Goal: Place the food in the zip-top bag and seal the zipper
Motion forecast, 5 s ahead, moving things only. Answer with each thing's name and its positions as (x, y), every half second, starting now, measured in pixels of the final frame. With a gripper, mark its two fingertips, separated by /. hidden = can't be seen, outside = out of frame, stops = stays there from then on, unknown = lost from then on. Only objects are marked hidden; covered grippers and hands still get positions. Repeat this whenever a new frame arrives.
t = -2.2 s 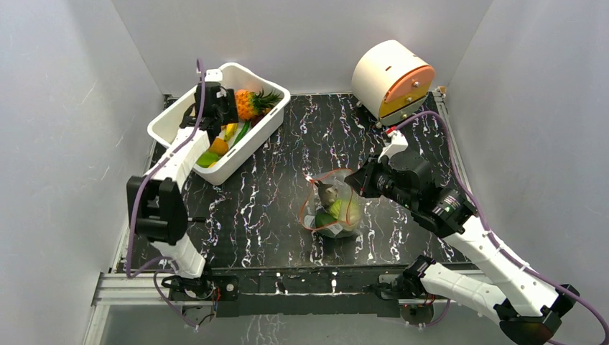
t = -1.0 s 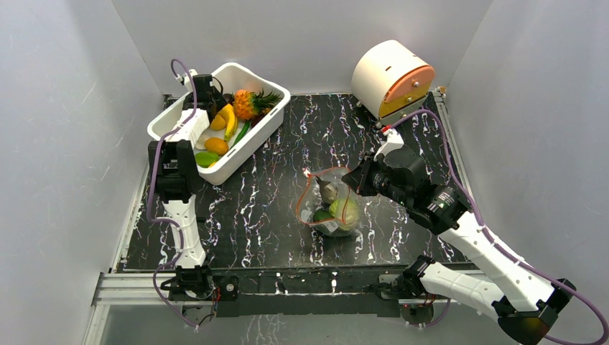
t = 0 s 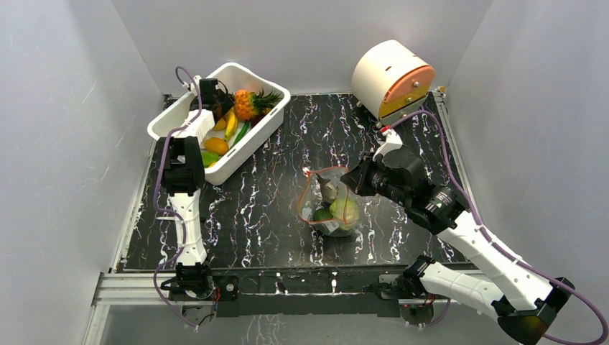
robot's left gripper: (221, 112)/(229, 104) (223, 109)/(227, 106) (220, 112)/(223, 109) (213, 107)/(218, 103) (201, 110)/(214, 104) (194, 123)/(201, 119) (184, 120)/(193, 115) (185, 120)/(192, 117) (184, 124)/(193, 120) stops

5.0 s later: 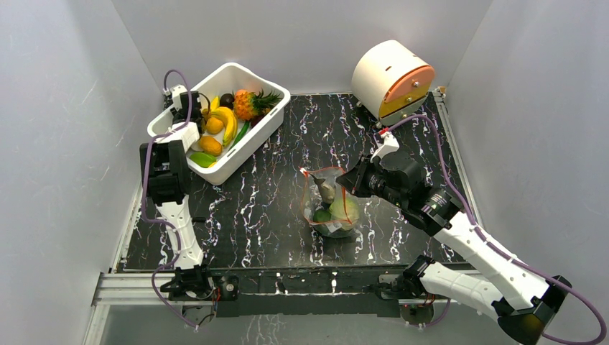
clear zip-top bag with orange zipper: (331, 203) (331, 203) (331, 203) (331, 204) (331, 204) (331, 201) (331, 201) (325, 200) (317, 197) stops
single yellow banana: (206, 112) (206, 112) (209, 111) (211, 111) (222, 114) (253, 140) (277, 163) (286, 177) (296, 181) (306, 185) (311, 189)
small round orange fruit: (214, 125) (214, 125) (210, 126) (205, 126) (202, 127) hidden hidden (202, 127) stops
dark green avocado: (322, 216) (322, 216) (322, 217) (322, 218) (322, 218) (322, 216) (322, 215) (317, 214) (311, 211) stops
robot's left gripper: (187, 125)/(193, 121) (189, 122)/(192, 120) (185, 118)/(187, 117) (181, 108)/(183, 108) (175, 104)/(178, 104) (197, 107)/(200, 107) (239, 136)/(241, 137) (261, 155)/(262, 157) (267, 155)/(268, 158) (289, 164)/(289, 167) (293, 164)/(294, 167)
robot's right gripper: (338, 179)/(338, 179) (338, 179)/(338, 179) (339, 179)/(339, 179) (340, 180)/(340, 180) (338, 181)/(338, 181) (339, 180)/(339, 180) (338, 175)/(338, 175) (336, 175)/(336, 175) (326, 169)/(326, 169) (324, 169)/(324, 169) (321, 170)/(321, 170)

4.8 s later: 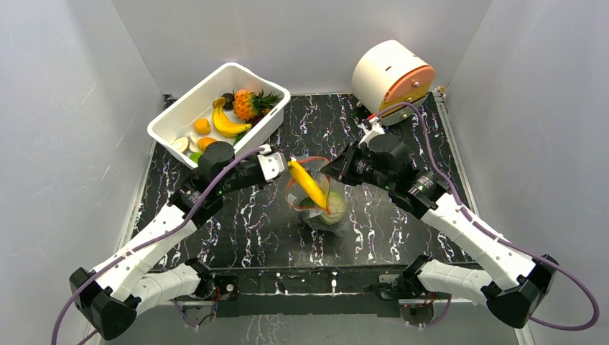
single yellow banana: (308, 185) (315, 194) (306, 184) (301, 177) (312, 192) (320, 203) (325, 209) (324, 205) (323, 200) (323, 197) (326, 191)
robot's left gripper: (293, 163)/(294, 166) (300, 173)/(300, 176) (290, 165)/(291, 168) (288, 162)/(289, 164) (302, 179)/(303, 182) (309, 187)/(310, 190) (313, 191)/(314, 195) (308, 173)/(316, 195) (289, 163)/(305, 178) (292, 182)/(298, 187) (311, 180)/(311, 180)
robot's right gripper: (321, 170)/(321, 170) (318, 174)/(318, 174) (319, 171)/(319, 171) (323, 170)/(323, 170) (318, 171)/(318, 171) (318, 169)/(318, 169) (319, 173)/(319, 173) (323, 172)/(323, 172) (334, 170)/(334, 170) (337, 170)/(337, 170) (345, 167)/(345, 167)

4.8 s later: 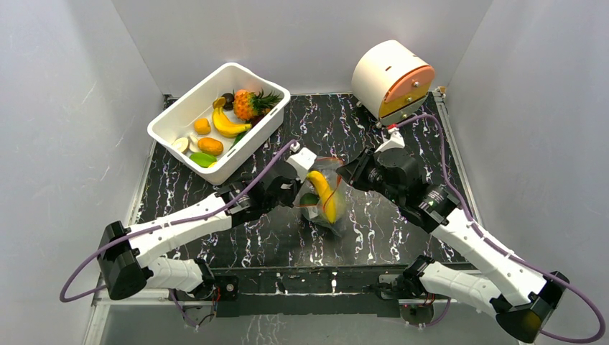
clear zip-top bag with orange zipper: (322, 195) (327, 188) (333, 195) (340, 201) stops
single yellow banana: (324, 195) (330, 186) (337, 193) (343, 200) stops
pale green cabbage: (331, 205) (330, 198) (342, 204) (354, 211) stops
robot's left gripper: (297, 186)/(297, 186) (314, 175)/(314, 175) (315, 167)/(318, 169) (296, 149)/(314, 159) (237, 119)/(251, 121) (205, 122)/(218, 121) (202, 117)/(215, 118) (198, 120)/(212, 122) (195, 124)/(208, 126) stops
robot's right gripper: (338, 169)/(340, 170) (347, 161)/(347, 161) (353, 161)/(353, 161) (350, 173)/(350, 173) stops

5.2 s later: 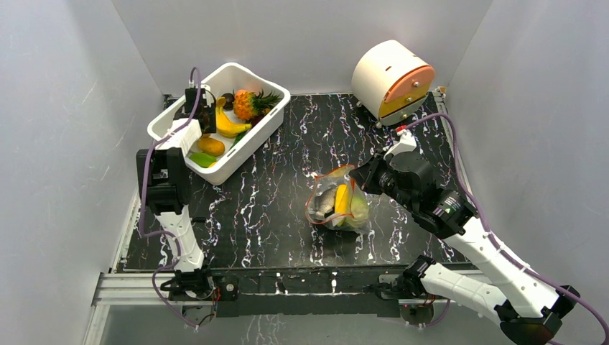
small round orange fruit: hidden (209, 121) (229, 120) (265, 143) (296, 176) (306, 182) (315, 191) (317, 192) (321, 197) stops
robot's left gripper: (198, 128)/(208, 128) (201, 120)/(213, 119) (222, 120)/(232, 118) (261, 144)/(268, 145) (292, 176)/(296, 179) (310, 187)/(314, 191) (311, 190)/(318, 195) (309, 187)/(318, 195) (308, 171)/(320, 181) (268, 140)/(286, 145) (217, 125)/(232, 125)
robot's right gripper: (351, 172)/(351, 172) (350, 174)/(350, 174) (349, 173)/(349, 173) (345, 171)/(345, 171) (343, 172)/(343, 172) (339, 173)/(339, 173) (336, 175)/(336, 175) (336, 175)/(336, 175) (339, 175)/(339, 175) (346, 174)/(346, 174) (347, 173)/(347, 173)

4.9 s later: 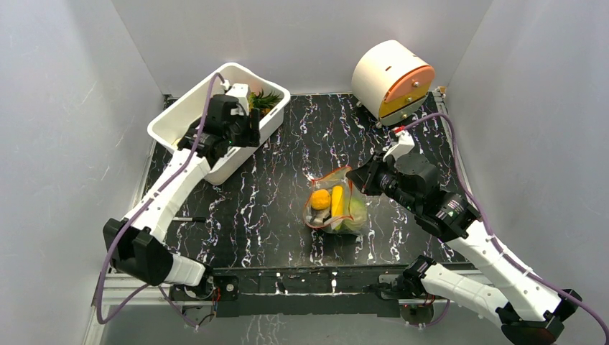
yellow banana bunch: hidden hidden (229, 126) (230, 127) (231, 129) (231, 131) (229, 131) (226, 133) (225, 135) stops
robot's left gripper: (244, 134)/(259, 136) (205, 123)/(222, 120) (210, 112)/(225, 110) (215, 117)/(226, 116) (214, 118)/(228, 118) (216, 117)/(226, 117) (217, 118)/(225, 118) (215, 114)/(219, 113) (208, 107)/(211, 107) (213, 126)/(216, 126) (206, 132)/(221, 130)

